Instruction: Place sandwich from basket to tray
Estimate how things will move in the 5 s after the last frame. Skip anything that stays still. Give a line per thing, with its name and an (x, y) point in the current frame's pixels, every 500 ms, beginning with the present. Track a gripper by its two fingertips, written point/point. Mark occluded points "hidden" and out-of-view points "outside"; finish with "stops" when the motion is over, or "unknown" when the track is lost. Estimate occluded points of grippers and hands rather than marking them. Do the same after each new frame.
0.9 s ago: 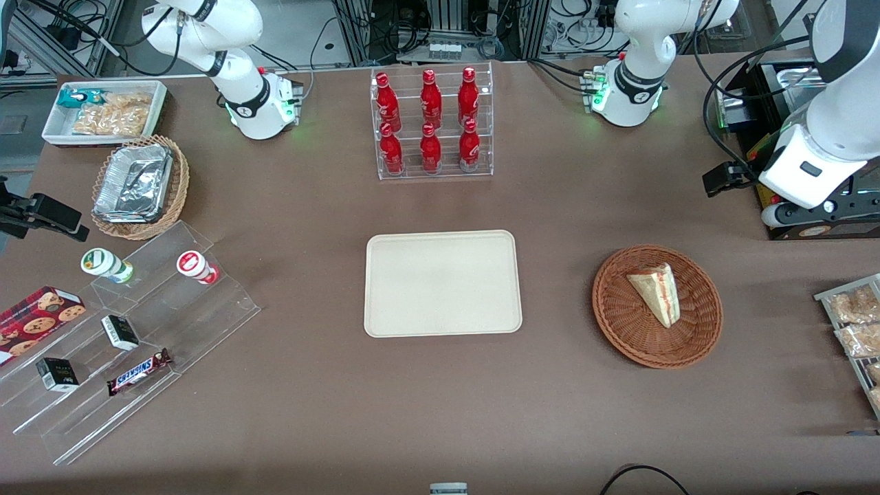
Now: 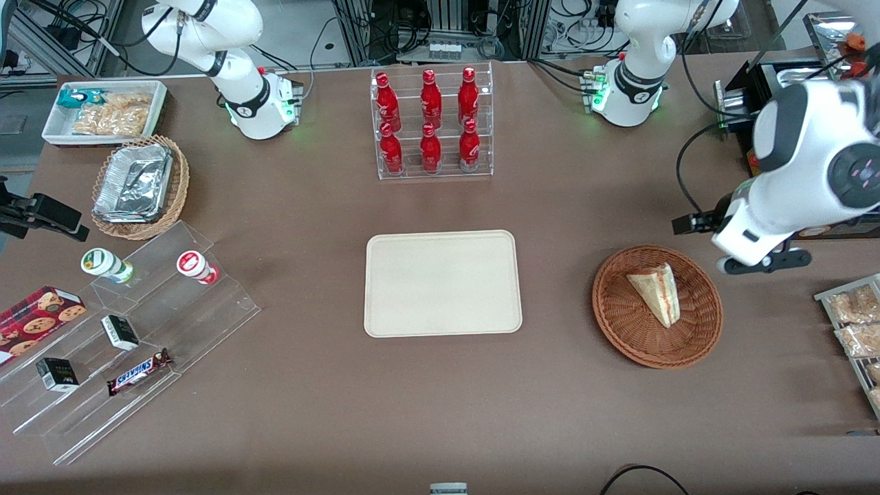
wrapped triangular sandwich: (657, 293) (657, 293) (657, 293) (648, 295) (605, 290) (562, 285) (509, 276) (460, 267) (455, 275) hidden (452, 268)
gripper: (681, 229)/(729, 222) (652, 271)/(690, 259) (641, 290)/(674, 274) (641, 291)/(661, 280) (656, 291)/(663, 287) (590, 274)/(596, 273) (498, 247)/(504, 246) (454, 239)/(460, 238) (448, 254)/(457, 253) (442, 267)/(472, 261) (504, 289)/(542, 273)

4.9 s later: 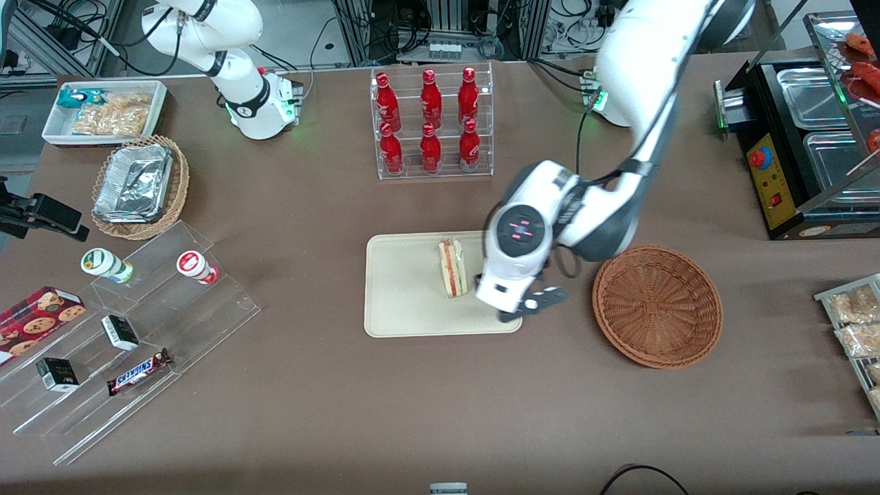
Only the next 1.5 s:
gripper: (491, 287)/(530, 272) (621, 280)/(665, 264) (689, 242)/(739, 229) (714, 200)/(769, 191)

